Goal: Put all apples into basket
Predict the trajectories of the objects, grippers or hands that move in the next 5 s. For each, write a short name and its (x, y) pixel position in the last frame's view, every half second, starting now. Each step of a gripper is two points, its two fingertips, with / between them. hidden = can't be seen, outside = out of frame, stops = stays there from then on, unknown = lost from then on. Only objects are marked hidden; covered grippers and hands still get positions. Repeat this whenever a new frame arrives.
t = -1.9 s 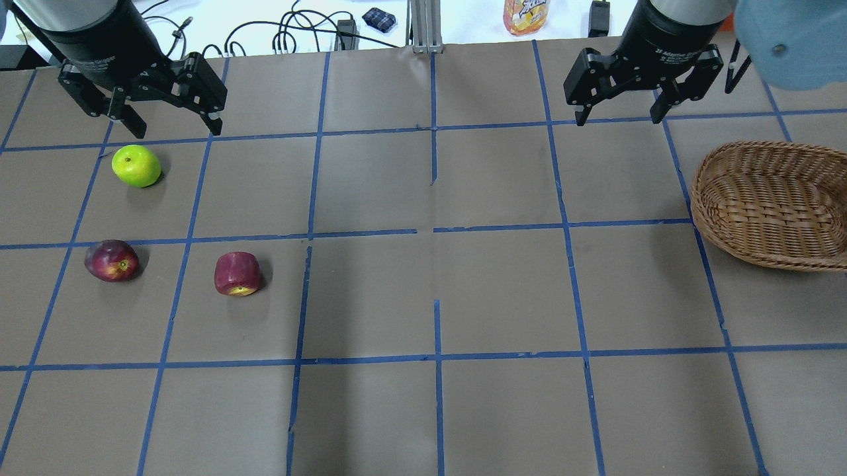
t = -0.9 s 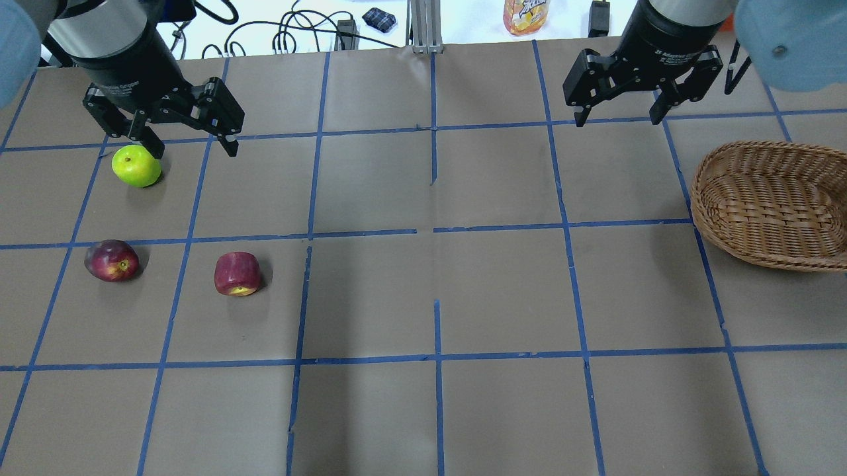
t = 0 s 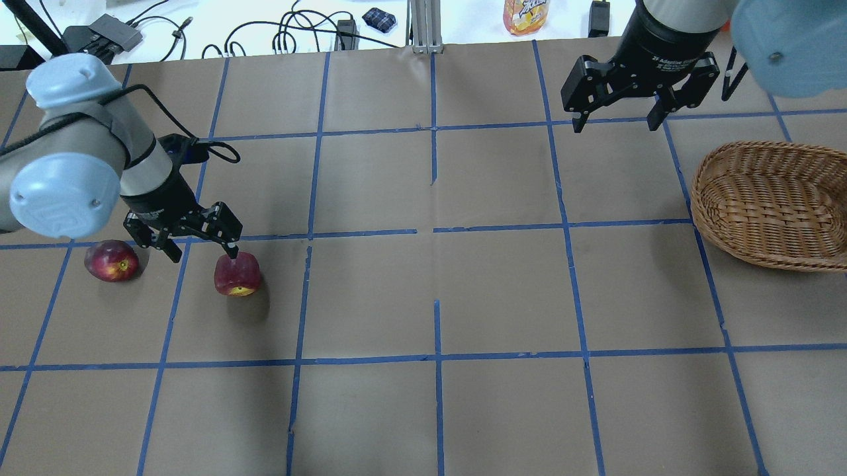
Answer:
red apple with yellow end: (237, 274) (237, 274) (237, 274) (256, 271) (316, 263) (376, 255) (422, 249) (431, 246) stops
robot's left gripper: (182, 257)/(234, 253) (202, 281)/(250, 278) (209, 280)/(256, 277) (215, 277)/(258, 272) (237, 255)/(276, 247) (349, 250)/(388, 243) (408, 253)/(447, 244) (401, 231)/(446, 221) (289, 197)/(337, 191) (120, 213)/(165, 211) (75, 233)/(115, 239)
robot's right gripper: (578, 127)/(648, 125) (576, 129)/(645, 127) (576, 129)/(645, 128) (577, 131)/(645, 129) (577, 131)/(646, 129) (577, 131)/(646, 130) (577, 131)/(646, 130) (578, 131)/(647, 130) (568, 131)/(635, 131) (462, 157)/(521, 159) (411, 200)/(462, 200)

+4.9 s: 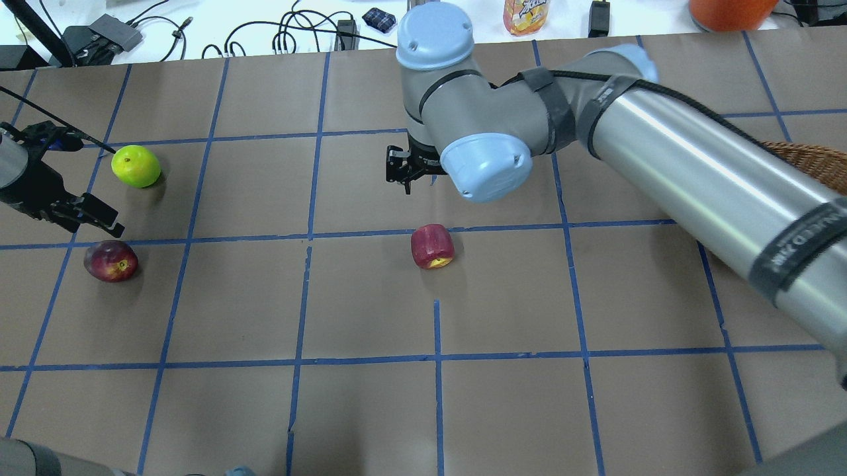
red apple with yellow end: (431, 246) (431, 246) (443, 236) (454, 225) (485, 207) (604, 173) (760, 171) (827, 190) (838, 212) (843, 218) (843, 218)
dark red apple: (112, 260) (112, 260) (112, 260) (111, 259) (112, 257) (155, 242) (304, 213) (403, 207) (426, 212) stops
robot's left gripper: (76, 232)/(117, 237) (80, 240)/(116, 252) (93, 250)/(127, 261) (100, 256)/(133, 265) (96, 255)/(133, 258) (180, 231)/(222, 226) (328, 204)/(372, 191) (393, 212)/(436, 200) (406, 217)/(449, 203) (380, 186)/(425, 169) (235, 163)/(281, 150)
robot's right gripper: (411, 196)/(462, 197) (408, 220)/(455, 216) (408, 248)/(455, 241) (414, 250)/(452, 243) (480, 200)/(523, 196) (654, 164)/(701, 159) (790, 175)/(835, 167) (846, 188)/outside outside (756, 160)/(808, 151) (592, 160)/(647, 158)

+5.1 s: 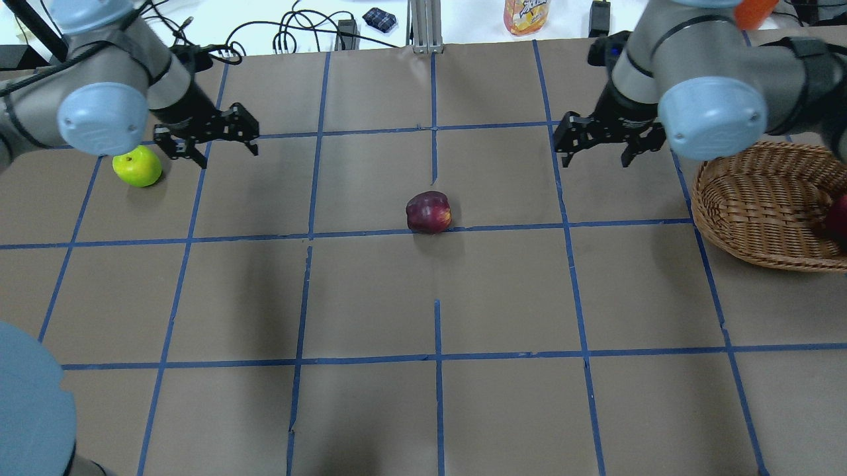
dark red apple: (427, 213) (427, 213) (427, 213) (427, 213) (427, 213) (437, 210) (502, 189) (671, 165) (775, 185) (795, 209) (813, 232)
green apple: (136, 165) (136, 165) (137, 165) (137, 165) (138, 165) (149, 160) (214, 137) (341, 144) (411, 177) (422, 195) (431, 210)
robot's left gripper: (211, 164)/(257, 152) (107, 156)/(151, 157) (99, 149)/(140, 152) (110, 156)/(149, 159) (117, 165)/(155, 168) (118, 160)/(152, 163) (190, 135)/(229, 134) (331, 145)/(374, 143) (404, 197)/(447, 194) (408, 208)/(450, 205) (303, 146)/(357, 137)
robot's right gripper: (568, 162)/(623, 162) (449, 181)/(500, 187) (410, 204)/(459, 207) (403, 206)/(450, 207) (405, 209)/(451, 210) (409, 215)/(452, 212) (473, 189)/(518, 184) (658, 160)/(706, 150) (782, 206)/(827, 197) (809, 214)/outside (807, 205)/outside

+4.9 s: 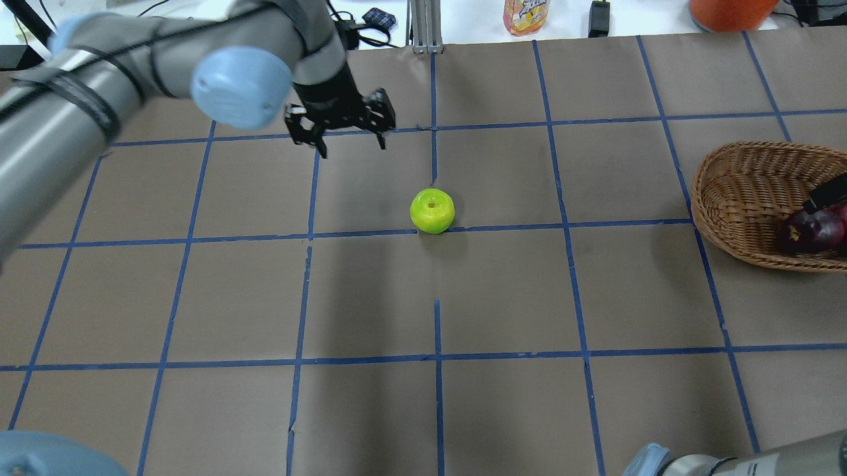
green apple: (431, 210) (431, 210) (431, 210) (431, 210) (431, 210) (431, 210) (432, 211) (471, 191) (601, 191) (755, 199) (758, 215)
robot's left gripper: (324, 153)/(377, 145) (155, 113)/(219, 105) (174, 131)/(249, 124) (132, 177)/(209, 170) (125, 167)/(202, 160) (126, 132)/(201, 123) (141, 123)/(213, 115) (141, 124)/(214, 116) (163, 122)/(232, 114) stops
robot's right gripper: (809, 207)/outside (698, 181)/(751, 171) (522, 169)/(574, 168) (420, 179)/(469, 186) (410, 197)/(457, 203) (411, 207)/(456, 212) (414, 208)/(457, 211) (460, 184)/(507, 183) (619, 183)/(666, 173) (741, 200)/(786, 189) (750, 209)/(798, 199)

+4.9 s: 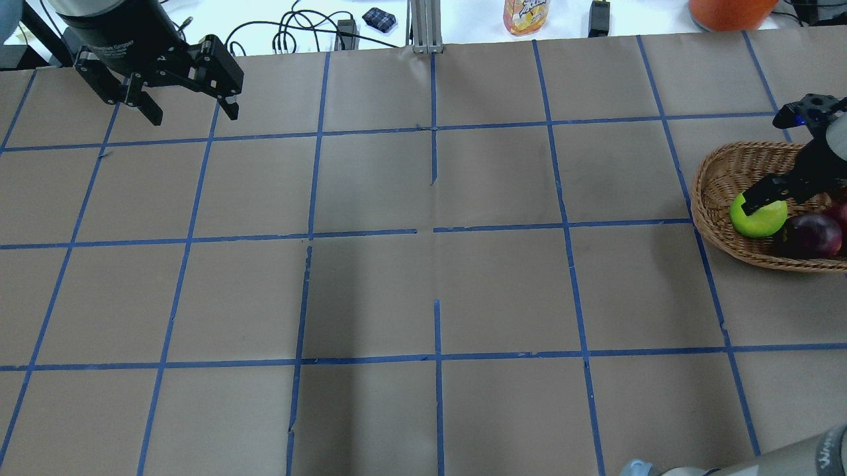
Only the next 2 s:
robot's right gripper: (750, 210)/(797, 200) (766, 192)/(820, 181) (706, 146)/(776, 144) (620, 150)/(694, 152) (611, 151)/(685, 153)

